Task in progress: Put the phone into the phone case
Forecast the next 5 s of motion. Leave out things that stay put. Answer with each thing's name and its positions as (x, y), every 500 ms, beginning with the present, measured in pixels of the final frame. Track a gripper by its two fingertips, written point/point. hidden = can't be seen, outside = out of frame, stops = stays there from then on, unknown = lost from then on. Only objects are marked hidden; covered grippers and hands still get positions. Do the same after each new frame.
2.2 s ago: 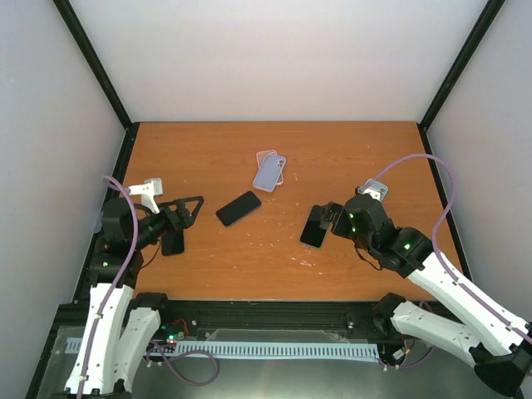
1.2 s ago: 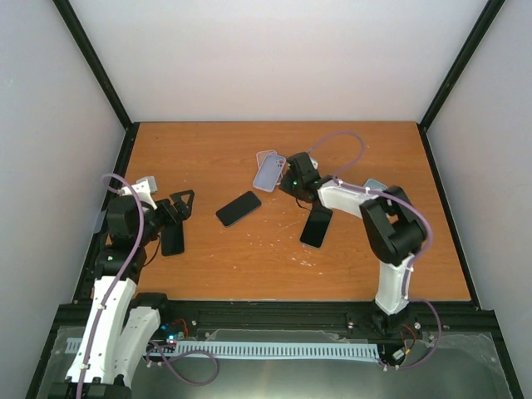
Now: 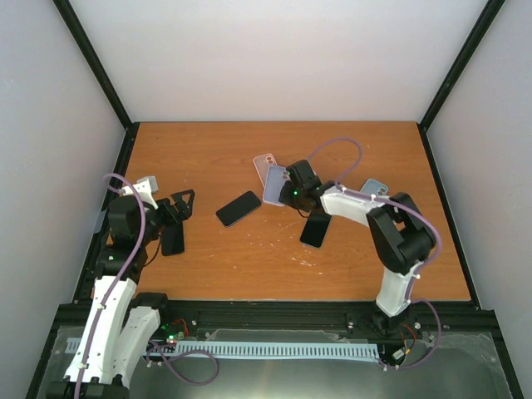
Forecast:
lavender phone case: (277, 185) (271, 236) (274, 248) stops
robot's left gripper: (169, 200)/(193, 192) (170, 200)/(193, 192) (170, 201)/(194, 193) (171, 201)/(194, 193) (171, 201)/(194, 193) (171, 201)/(195, 193) (174, 202)/(197, 194) (192, 214)/(210, 205) stops
robot's right gripper: (285, 197)/(286, 198) (284, 253)/(286, 254) (293, 236)/(316, 243) (304, 220)/(333, 230) (305, 220)/(330, 228) (306, 220)/(329, 228) (307, 220)/(327, 225) (302, 220)/(324, 225) stops

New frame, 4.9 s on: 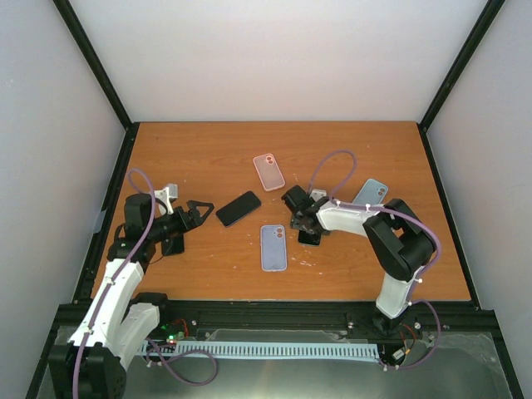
black phone with light rim: (311, 224) (312, 227) (292, 237) (271, 246) (269, 246) (269, 246) (269, 247) (271, 247) (275, 245) (277, 247) (278, 249)
robot's left gripper: (196, 215)/(213, 206) (197, 215)/(213, 206) (199, 217)/(215, 208) (201, 220)/(216, 210) (202, 220)/(216, 211) (213, 225)/(226, 217) (237, 234)/(247, 230) (248, 237)/(254, 235) (264, 233)/(266, 233) (267, 234)/(273, 232) (264, 246)/(270, 244)
robot's right gripper: (300, 221)/(323, 225) (300, 223)/(321, 226) (283, 230)/(305, 233) (258, 243)/(279, 245) (257, 242)/(278, 244) (256, 238)/(282, 241) (283, 240)/(296, 241) (285, 240)/(292, 242) (279, 242)/(285, 243) (284, 243)/(290, 244) (285, 247)/(292, 249)

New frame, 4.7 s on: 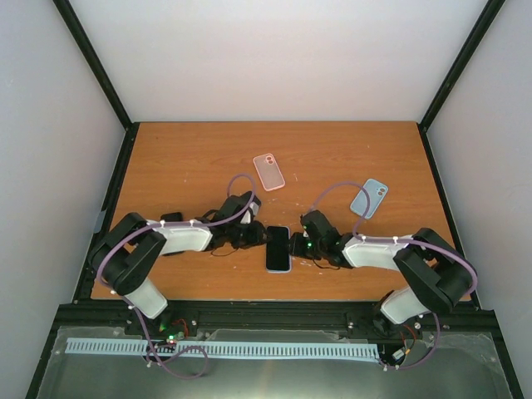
lavender phone case: (278, 249) (278, 249) (277, 248) (275, 247) (273, 247) (273, 247) (268, 239) stops
black phone with light rim: (278, 249) (278, 249) (276, 248) (274, 247) (271, 247) (271, 247) (267, 239) stops
robot's left gripper: (265, 240)/(272, 238) (266, 248)/(269, 247) (267, 250)/(269, 249) (262, 252)/(268, 249) (262, 253)/(267, 251) (260, 252)/(268, 249) (240, 226)/(256, 221) (245, 214)/(250, 217) (251, 218)/(250, 220) stops
robot's right gripper: (286, 245)/(292, 247) (283, 247)/(290, 249) (283, 247)/(289, 250) (277, 239)/(283, 243) (274, 242)/(279, 246) (273, 248)/(276, 249) (271, 240)/(273, 240) stops

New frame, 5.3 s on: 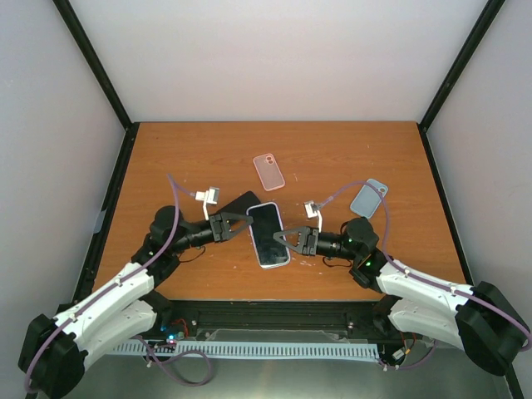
lavender phone case: (269, 235) (275, 218) (276, 210) (276, 209) (278, 217) (280, 237) (281, 254) (282, 257) stops
black phone with light rim: (269, 235) (275, 217) (276, 210) (276, 209) (278, 217) (280, 237) (281, 254) (282, 257) stops
robot's left gripper: (251, 219)/(252, 219) (256, 227)/(258, 225) (262, 233)/(262, 230) (261, 230)/(262, 230) (257, 230)/(261, 227) (238, 226)/(254, 219) (227, 228)/(247, 219) (225, 230)/(246, 221) (226, 233)/(247, 223) (217, 223)/(238, 210) (213, 213)/(234, 199)
robot's right gripper: (274, 236)/(274, 236) (281, 217)/(281, 218) (281, 210)/(281, 212) (281, 210)/(281, 211) (280, 215)/(281, 217) (284, 241)/(287, 243) (280, 256)/(282, 258) (286, 257)/(293, 261) (291, 261)/(297, 264) (286, 269)/(289, 270) (288, 265)/(291, 265)

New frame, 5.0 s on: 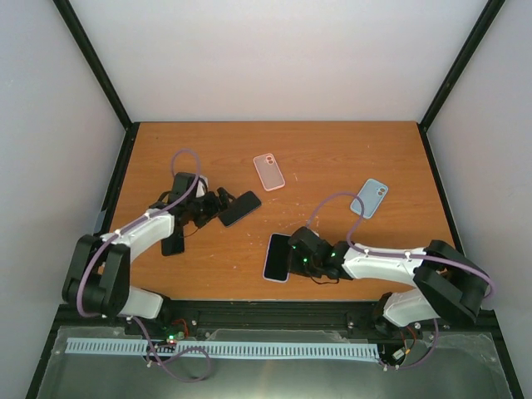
lavender phone case: (278, 258) (278, 258) (278, 258) (278, 258) (278, 258) (278, 258) (278, 258) (278, 258) (286, 259) (294, 260) (295, 260)
black phone with light rim: (278, 258) (278, 258) (278, 258) (278, 258) (278, 258) (278, 258) (278, 258) (278, 258) (286, 259) (294, 260) (295, 260)
light blue phone case: (369, 199) (369, 199) (369, 199) (369, 199) (354, 201) (326, 205) (265, 232) (248, 242) (256, 246) (265, 248) (266, 249)
robot's left gripper: (214, 213)/(234, 199) (210, 197)/(233, 187) (213, 196)/(236, 188) (219, 202)/(240, 194) (225, 220)/(244, 210) (220, 207)/(240, 197) (208, 203)/(230, 192) (193, 202)/(217, 189) (195, 204)/(219, 193) (207, 208)/(231, 199) (225, 204)/(250, 203)
robot's right gripper: (289, 264)/(292, 265) (321, 211)/(328, 214) (372, 200)/(378, 205) (370, 207)/(377, 213) (370, 214)/(371, 215) (333, 220)/(334, 220) (274, 245)/(274, 245) (258, 254)/(259, 254) (269, 257)/(269, 258) (276, 259)/(279, 260) (267, 258)/(283, 260)

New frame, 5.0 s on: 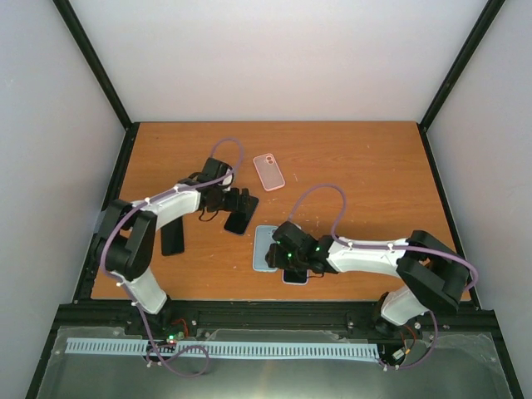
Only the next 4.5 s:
black phone with blue rim: (241, 215) (241, 215) (241, 215) (241, 215) (241, 217) (245, 219) (252, 219) (251, 222) (251, 221) (253, 218)
robot's left gripper: (225, 204)/(251, 203) (226, 209)/(252, 211) (232, 207)/(258, 212) (232, 207)/(256, 213) (233, 211)/(253, 215) (235, 214)/(255, 215) (245, 216)/(264, 213) (244, 219)/(262, 216) (243, 219)/(261, 215) (246, 216)/(263, 211)
robot's right gripper: (267, 258)/(283, 260) (277, 258)/(292, 261) (283, 257)/(299, 259) (287, 254)/(302, 256) (287, 251)/(301, 254) (270, 244)/(283, 246) (256, 237)/(266, 239) (255, 235)/(263, 237) (255, 233)/(261, 235) (258, 231)/(259, 231)

